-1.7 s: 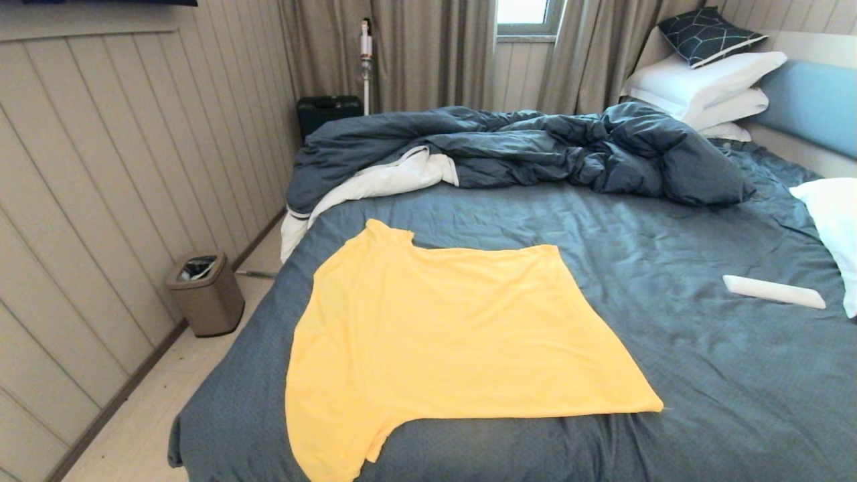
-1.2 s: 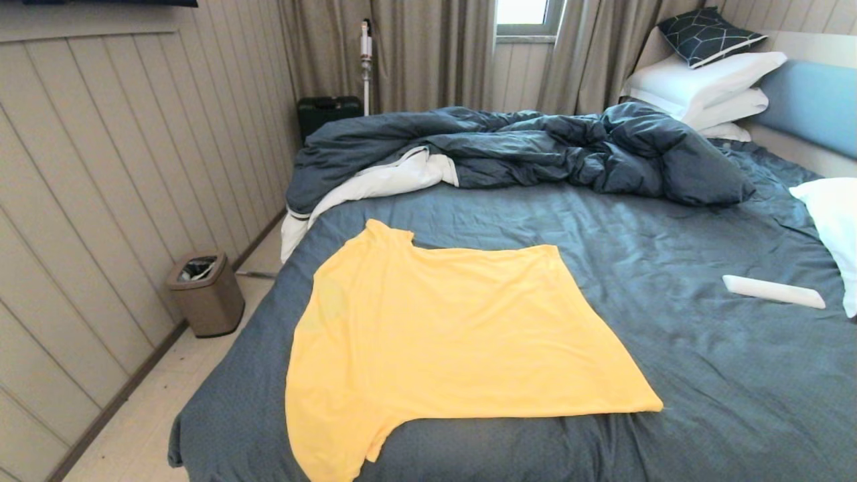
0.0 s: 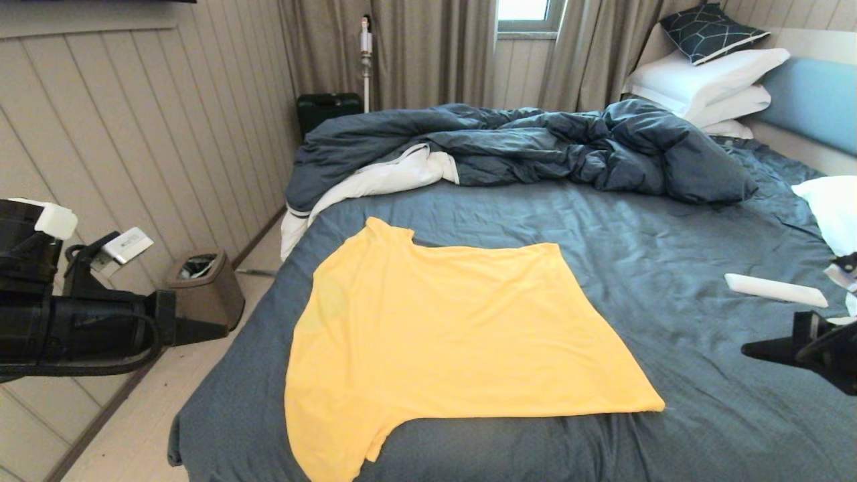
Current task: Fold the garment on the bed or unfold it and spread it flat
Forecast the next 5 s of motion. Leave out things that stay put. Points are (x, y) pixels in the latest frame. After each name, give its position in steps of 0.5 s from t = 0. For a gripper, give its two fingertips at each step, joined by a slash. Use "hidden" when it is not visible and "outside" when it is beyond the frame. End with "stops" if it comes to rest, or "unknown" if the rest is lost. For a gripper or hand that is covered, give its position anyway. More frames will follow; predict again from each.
robot's left gripper: (224, 337)/(225, 336) (254, 341)/(255, 340) (259, 342)/(264, 340) (261, 340)/(293, 328) (293, 353)/(334, 338) (297, 363)/(341, 348) (296, 366)/(342, 350) (297, 366)/(343, 349) (298, 367)/(344, 351) (298, 367)/(344, 350) (287, 381)/(333, 362)
robot's right gripper: (739, 351)/(740, 352) (722, 364)/(723, 365) (717, 365)/(726, 370) (701, 357)/(736, 380) (692, 349)/(736, 376) (664, 366)/(709, 394) (622, 383)/(665, 406) (618, 390)/(654, 410) (634, 402)/(636, 403) stops

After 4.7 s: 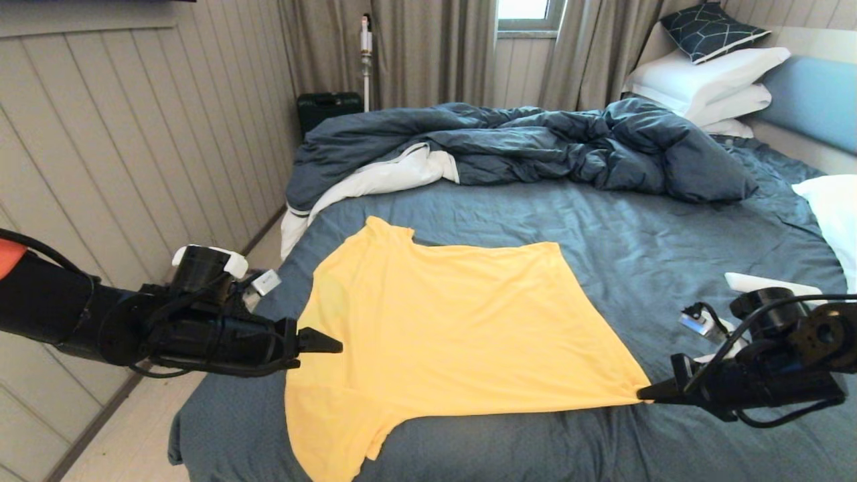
robot's left gripper: (295, 368)/(341, 350) (277, 390)/(326, 368) (260, 424)/(315, 399) (270, 428)/(323, 404) (283, 427)/(336, 406) (305, 433)/(359, 417) (316, 443)/(372, 429) (330, 442)/(363, 436) (344, 440)/(346, 440) (346, 428)/(347, 427) (321, 446)/(322, 446)
robot's right gripper: (639, 399)/(641, 399) (640, 397)/(641, 398) (639, 391)/(641, 392) (643, 381)/(644, 382) stops

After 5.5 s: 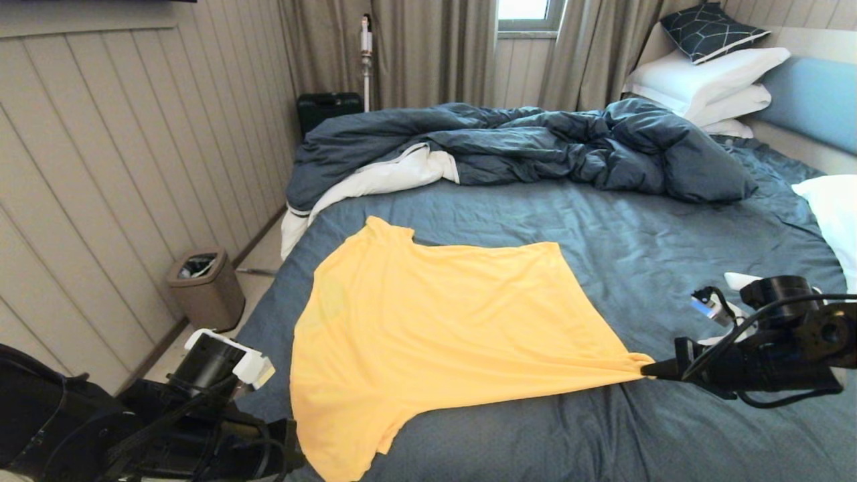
robot's left gripper: (299, 465)/(300, 464) (270, 481)/(302, 473) (287, 478)/(340, 464) (301, 477)/(363, 465) (309, 471)/(373, 459) (311, 475)/(376, 461) (318, 463)/(382, 449) (314, 410)/(370, 391) (287, 402)/(341, 381) (298, 412)/(351, 390) (302, 412)/(356, 393)
robot's right gripper: (643, 374)/(644, 374) (648, 374)/(649, 375) (640, 373)/(641, 374) (640, 370)/(641, 371) (638, 370)/(640, 370) (631, 367)/(632, 367) (628, 360)/(629, 360) (626, 352)/(628, 353) stops

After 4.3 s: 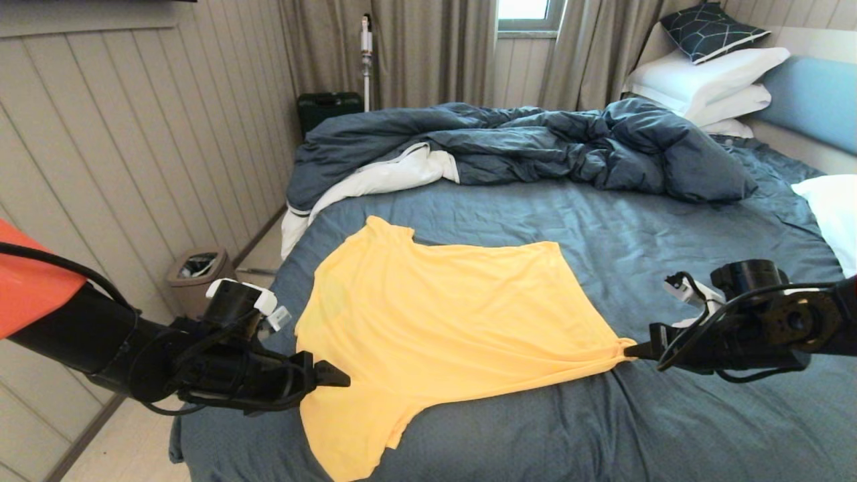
yellow T-shirt: (442, 332) (442, 332) (442, 332) (442, 332) (442, 332) (442, 332) (443, 332) (443, 331) (442, 330) (443, 311) (443, 295)
robot's left gripper: (296, 407)/(348, 385) (304, 410)/(357, 391) (290, 414)/(344, 396) (298, 407)/(350, 390) (307, 414)/(360, 400) (316, 418)/(370, 407) (324, 416)/(355, 409) (331, 410)/(332, 410) (318, 388)/(319, 388) (314, 329)/(315, 328) (323, 297)/(324, 297)
robot's right gripper: (625, 355)/(626, 355) (625, 355)/(626, 356) (623, 352)/(624, 353) (623, 352)/(624, 353) (622, 350)/(624, 350) (622, 350)/(624, 350) (622, 351)/(624, 351) (622, 352)/(623, 352) (624, 347)/(625, 347) (622, 318)/(623, 318) (613, 299)/(614, 299)

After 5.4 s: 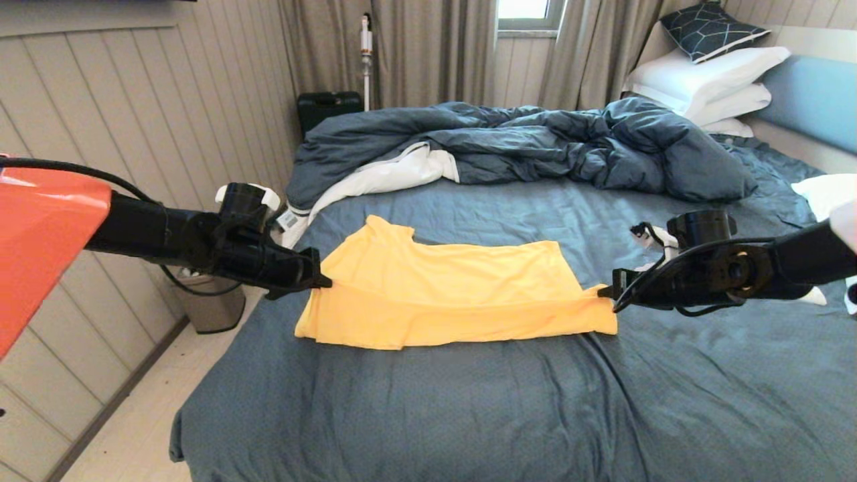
robot's left gripper: (327, 287)/(328, 287) (328, 277)/(328, 277) (326, 283)/(327, 283) (323, 294)/(335, 289) (301, 287)/(331, 273) (278, 299)/(303, 287) (298, 300)/(299, 300) (294, 304)/(305, 296) (288, 311)/(315, 293) (288, 318)/(321, 296) (297, 326)/(334, 304)
robot's right gripper: (599, 294)/(601, 294) (591, 291)/(592, 292) (586, 296)/(587, 296) (580, 301)/(591, 303) (578, 294)/(609, 299) (596, 300)/(625, 306) (608, 311)/(610, 312) (602, 306)/(613, 310) (588, 307)/(620, 319) (582, 306)/(621, 320) (581, 306)/(623, 322)

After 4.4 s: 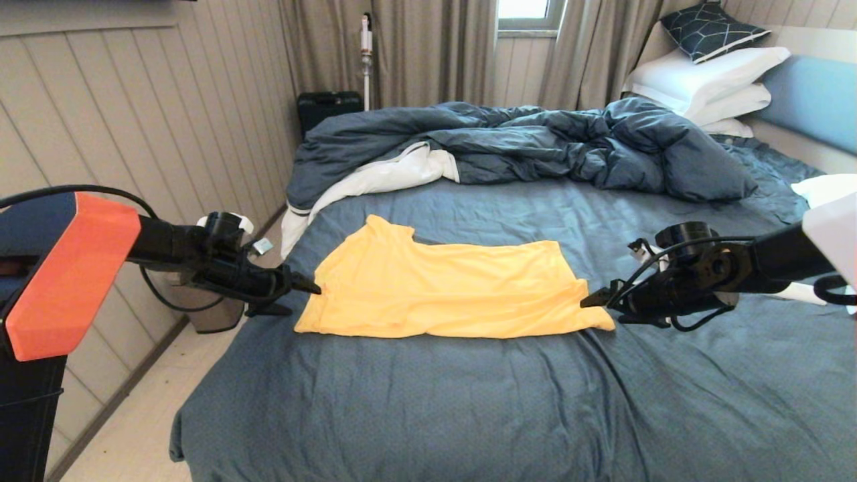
robot's left gripper: (289, 316)/(320, 295) (294, 326)/(330, 303) (308, 328)/(346, 306) (318, 325)/(336, 315) (326, 321)/(327, 320) (326, 321)/(328, 320) (327, 321)/(328, 321) (325, 324)/(327, 323) (325, 321)/(327, 320) (322, 325)/(323, 325) (320, 334)/(321, 333)
robot's right gripper: (582, 306)/(620, 320) (581, 306)/(623, 322) (581, 306)/(625, 322) (581, 307)/(625, 324) (579, 309)/(623, 325) (567, 307)/(610, 323) (579, 319)/(594, 324) (589, 324)/(591, 325) (595, 322)/(596, 323) (599, 329)/(601, 329) (610, 335)/(612, 336)

